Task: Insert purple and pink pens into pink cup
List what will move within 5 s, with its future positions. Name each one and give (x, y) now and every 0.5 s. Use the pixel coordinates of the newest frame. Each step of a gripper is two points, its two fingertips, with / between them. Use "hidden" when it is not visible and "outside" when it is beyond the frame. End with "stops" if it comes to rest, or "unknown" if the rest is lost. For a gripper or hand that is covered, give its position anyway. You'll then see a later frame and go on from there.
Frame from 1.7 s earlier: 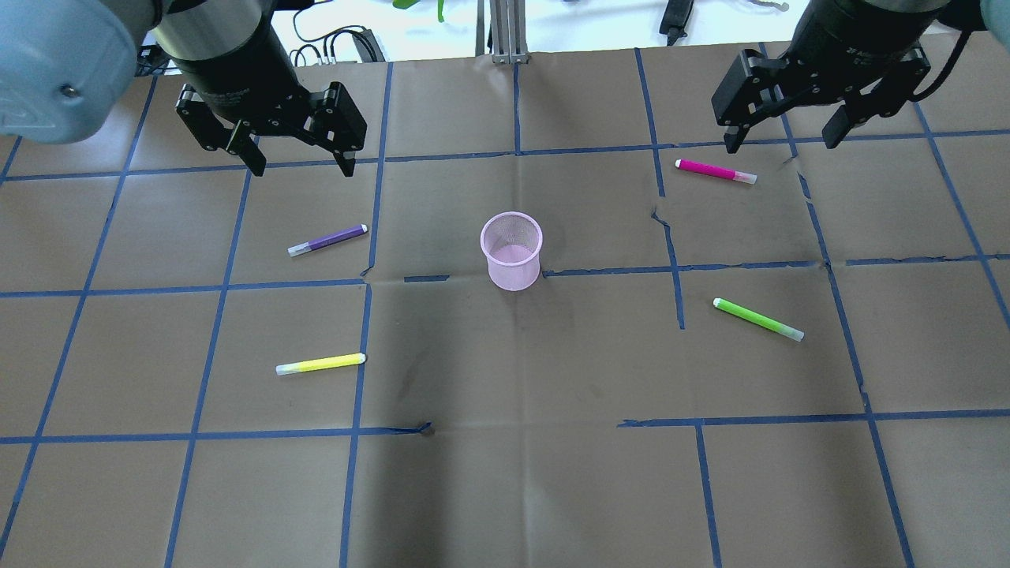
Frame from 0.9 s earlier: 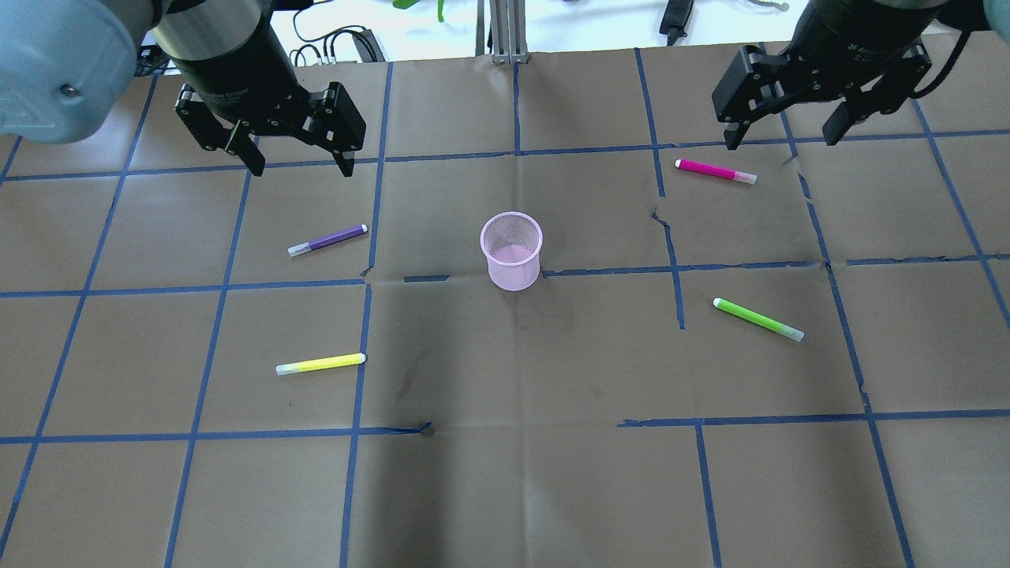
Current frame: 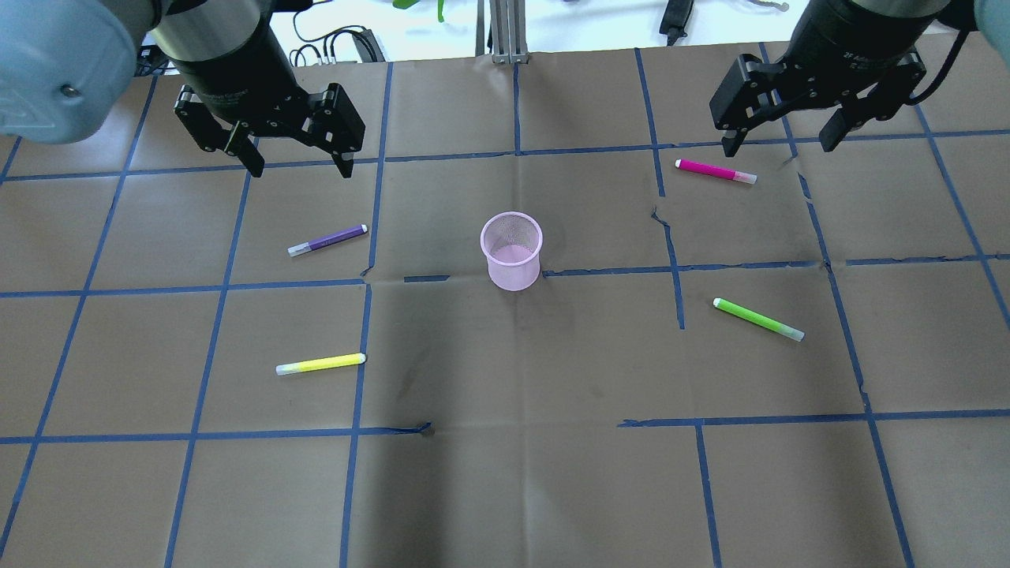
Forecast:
robot's left gripper: (265, 172)/(347, 171) (267, 168)/(344, 182) (239, 162)/(292, 211) (234, 188)/(267, 247) (261, 213)/(288, 267) (286, 198)/(305, 248) (333, 192)/(348, 235) (343, 205)/(355, 244) (345, 215)/(356, 251) (347, 219)/(356, 253) (349, 230)/(353, 244)
robot's right gripper: (730, 149)/(817, 143) (737, 152)/(810, 121) (771, 146)/(804, 90) (819, 90)/(820, 36) (804, 95)/(801, 49) (764, 137)/(764, 97) (724, 161)/(726, 122) (711, 174)/(714, 136) (713, 184)/(718, 145) (711, 189)/(716, 148) (709, 192)/(715, 151)

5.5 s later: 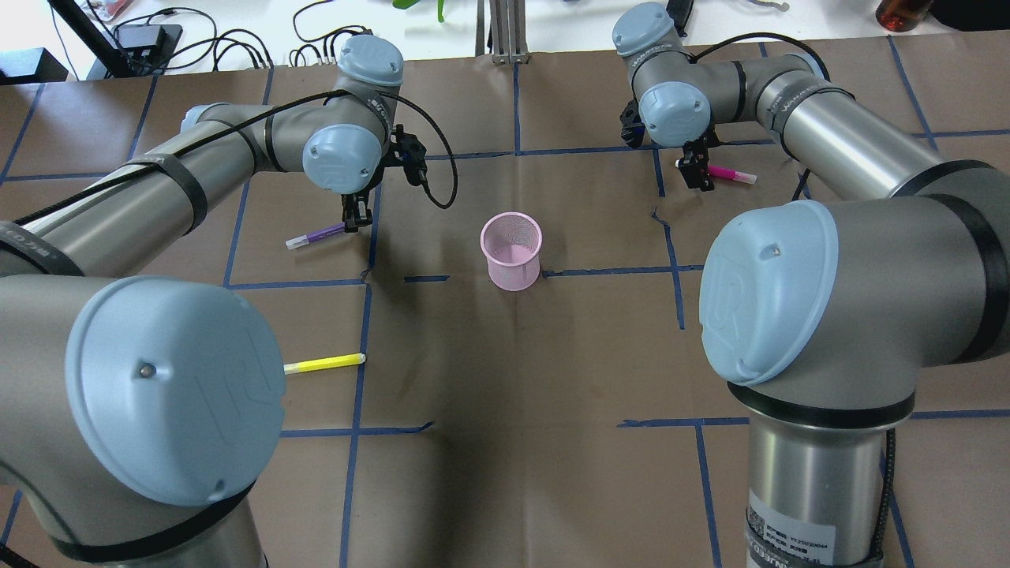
purple pen: (325, 234) (356, 220) (387, 207) (422, 196) (479, 201) (531, 207) (530, 224) (516, 242) stops
pink pen: (715, 170) (715, 170) (715, 170) (715, 169) (719, 161) (723, 148) (728, 109) (731, 107) (733, 150) (706, 159) (644, 156)
robot's left gripper: (349, 227)/(350, 235) (354, 218)/(356, 226) (389, 198)/(392, 206) (460, 173)/(463, 182) (531, 170)/(534, 180) (553, 188)/(555, 197) (553, 199)/(557, 210) (539, 184)/(552, 226) (480, 180)/(501, 225) (390, 180)/(432, 222) (312, 182)/(389, 198)
robot's right gripper: (709, 187)/(715, 147) (709, 187)/(714, 148) (711, 182)/(715, 157) (713, 178)/(715, 163) (714, 174)/(715, 166) (722, 151)/(724, 142) (724, 108)/(725, 99) (729, 116)/(729, 105) (728, 189)/(728, 176) (713, 186)/(712, 172) (656, 160)/(657, 147)

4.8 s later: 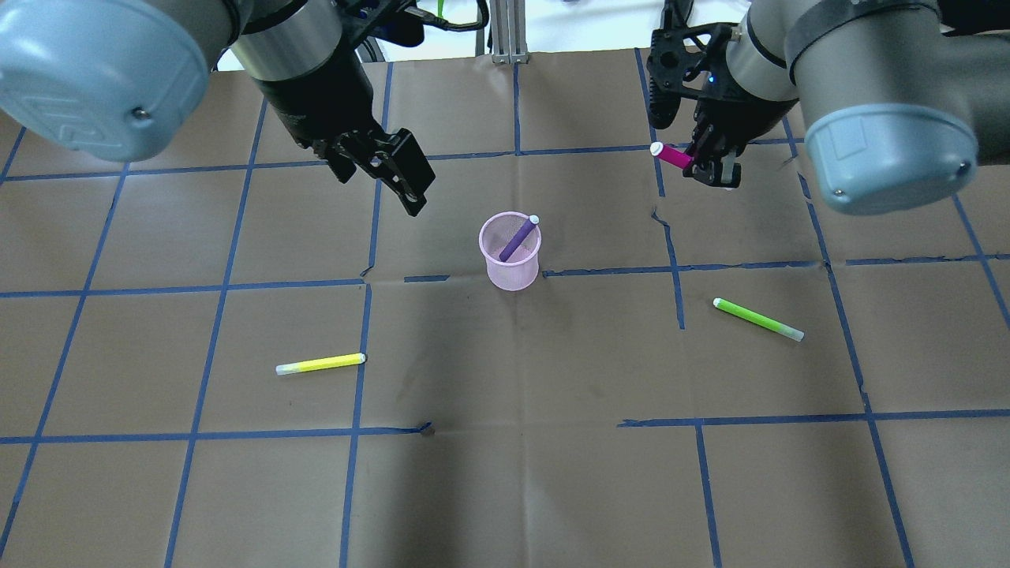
pink pen: (693, 164) (593, 148) (499, 164) (481, 197) (494, 225) (504, 250) stops
robot's left gripper: (360, 178)/(423, 208) (265, 176)/(349, 184) (211, 191)/(298, 190) stops
robot's right gripper: (691, 173)/(691, 160) (605, 149)/(608, 137) (480, 159)/(486, 148) (476, 224)/(482, 214) (479, 230)/(485, 220) (477, 232)/(496, 199) (497, 196)/(536, 148) (587, 177)/(647, 148) (661, 213)/(741, 207) (711, 200)/(796, 199) (738, 193)/(828, 195)

